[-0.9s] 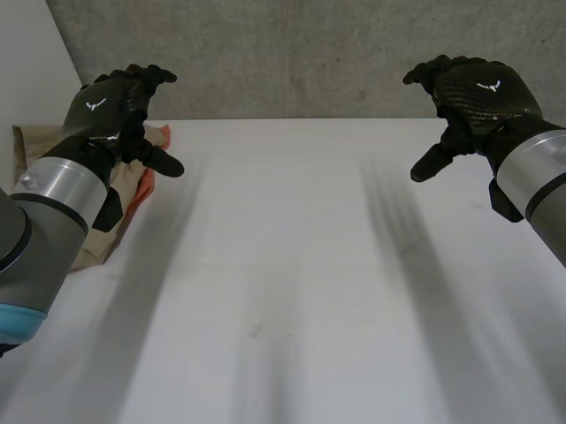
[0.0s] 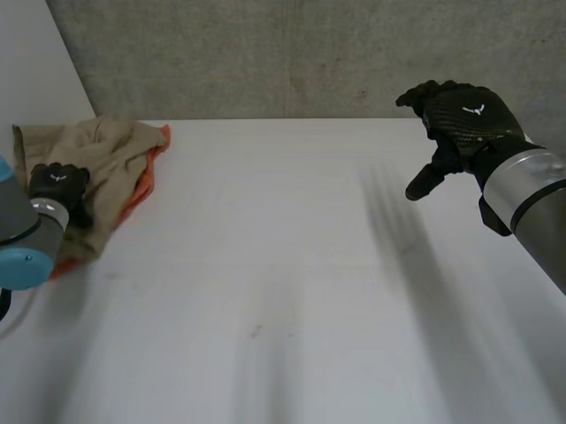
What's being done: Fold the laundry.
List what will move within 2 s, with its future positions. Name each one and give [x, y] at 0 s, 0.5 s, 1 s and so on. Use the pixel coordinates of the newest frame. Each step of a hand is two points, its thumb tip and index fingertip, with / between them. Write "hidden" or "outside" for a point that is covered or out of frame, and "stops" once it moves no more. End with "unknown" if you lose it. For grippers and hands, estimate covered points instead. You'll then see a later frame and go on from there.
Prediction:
khaki shorts: [81, 181] [133, 155] [237, 283] [237, 283] [255, 269]
orange towel: [99, 196] [124, 221] [128, 252] [128, 252] [126, 247]
left robot hand: [88, 223]/[87, 176] [188, 136]/[187, 75] [213, 240]/[223, 159] [111, 252]/[115, 183] [141, 232]/[147, 196]
right robot hand: [409, 196]/[398, 103] [417, 189]/[404, 96] [420, 225]/[387, 144] [291, 337]/[238, 265] [310, 268]/[287, 221]

